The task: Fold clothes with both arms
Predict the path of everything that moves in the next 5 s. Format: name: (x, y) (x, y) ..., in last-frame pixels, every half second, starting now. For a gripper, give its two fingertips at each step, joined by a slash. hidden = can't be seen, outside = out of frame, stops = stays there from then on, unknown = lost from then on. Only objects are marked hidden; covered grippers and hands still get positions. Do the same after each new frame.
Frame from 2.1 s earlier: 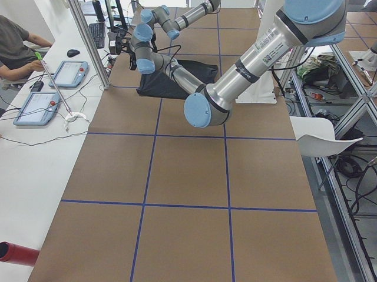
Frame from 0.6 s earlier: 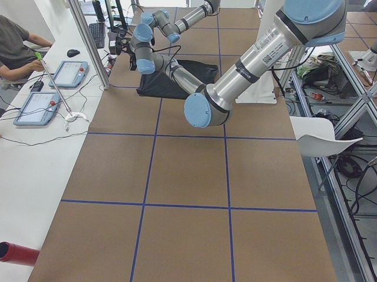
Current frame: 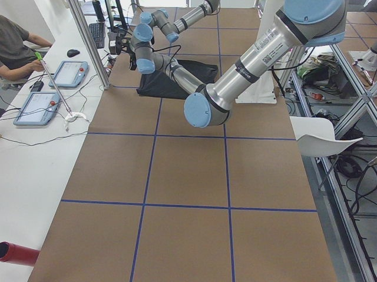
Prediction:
robot's left gripper: (131, 67)/(131, 52) (131, 67)/(131, 52) (131, 66)/(131, 52) (131, 66)/(131, 52) (131, 66)/(131, 52) (132, 67)/(132, 52) (144, 71)/(145, 56) (175, 85)/(174, 71) (202, 93)/(198, 79) (210, 100)/(206, 88) (212, 99)/(208, 87)
robot's right gripper: (154, 58)/(151, 50) (155, 57)/(152, 50) (164, 59)/(162, 52) (173, 62)/(172, 55) (176, 61)/(175, 54) (179, 58)/(178, 51) (184, 53)/(183, 47) (188, 51)/(188, 47) (193, 51)/(193, 49) stops

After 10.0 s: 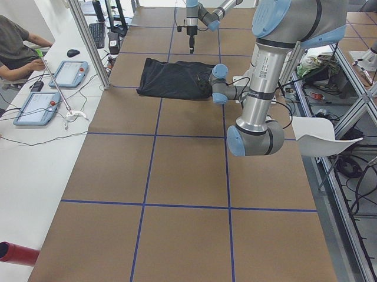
robot's left gripper: (210, 94)/(208, 88) (207, 85)/(206, 84) (207, 79)/(207, 79) stops
robot's right gripper: (192, 53)/(193, 51) (193, 53)/(194, 51) (199, 60)/(203, 58) (207, 63)/(212, 59) (209, 66)/(215, 60) (209, 67)/(215, 61) stops

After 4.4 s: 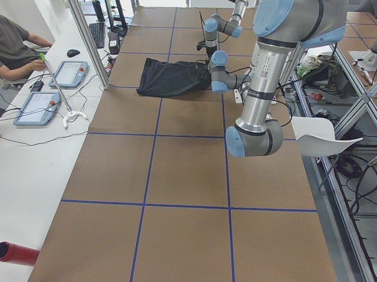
black garment: (176, 78) (176, 78) (176, 78) (176, 78) (176, 78) (179, 78) (182, 78) (185, 78) (189, 78) (189, 77) (187, 76)
robot's left gripper: (208, 80)/(208, 79) (208, 79)/(208, 79) (208, 79)/(208, 79) (208, 79)/(208, 79) (208, 79)/(208, 79) (208, 77)/(208, 76) (210, 78)/(210, 77) (214, 85)/(213, 84) (222, 87)/(221, 87) (228, 85)/(227, 84) (217, 76)/(217, 75)
robot's right gripper: (211, 69)/(215, 64) (211, 69)/(215, 63) (212, 70)/(216, 65) (213, 70)/(216, 66) (214, 68)/(214, 68) (213, 67)/(213, 67) (218, 64)/(218, 63) (226, 61)/(226, 61) (231, 60)/(231, 59) (232, 56)/(232, 56) (224, 49)/(224, 49)

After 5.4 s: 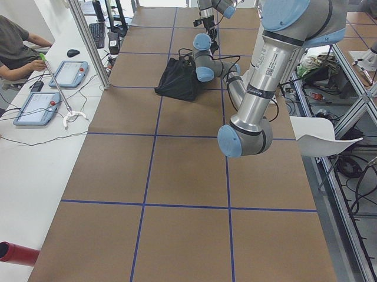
black garment: (184, 75) (181, 77) (177, 78) (174, 78) (171, 78) (168, 77) (166, 76) (163, 74) (161, 73) (158, 73) (156, 73)
robot's left gripper: (196, 72)/(196, 72) (178, 75)/(177, 74) (166, 77)/(166, 76) (159, 75)/(159, 75) (154, 75)/(153, 75) (149, 74)/(149, 73) (145, 75)/(145, 74) (144, 74)/(144, 74) (142, 72)/(141, 72) (139, 71)/(139, 70) (136, 69)/(136, 69)
robot's right gripper: (215, 46)/(215, 46) (199, 48)/(199, 48) (188, 50)/(188, 50) (183, 53)/(183, 53) (179, 54)/(179, 54) (177, 55)/(177, 55) (172, 53)/(173, 53) (169, 50)/(170, 50) (163, 49)/(163, 49) (159, 49)/(159, 48) (154, 49)/(154, 49)

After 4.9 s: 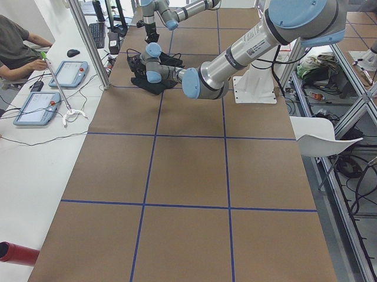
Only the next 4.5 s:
robot's left gripper: (137, 70)/(137, 70) (134, 67)/(134, 67) (132, 69)/(127, 57) (131, 68)/(127, 55) (138, 81)/(134, 68) (142, 95)/(138, 81) stops
robot's right gripper: (155, 49)/(155, 49) (153, 49)/(153, 49) (148, 48)/(154, 45) (146, 46)/(153, 43) (154, 57)/(159, 53) (165, 75)/(167, 68) (169, 84)/(168, 75) (167, 87)/(165, 78) (167, 86)/(165, 80) (166, 84)/(165, 82)

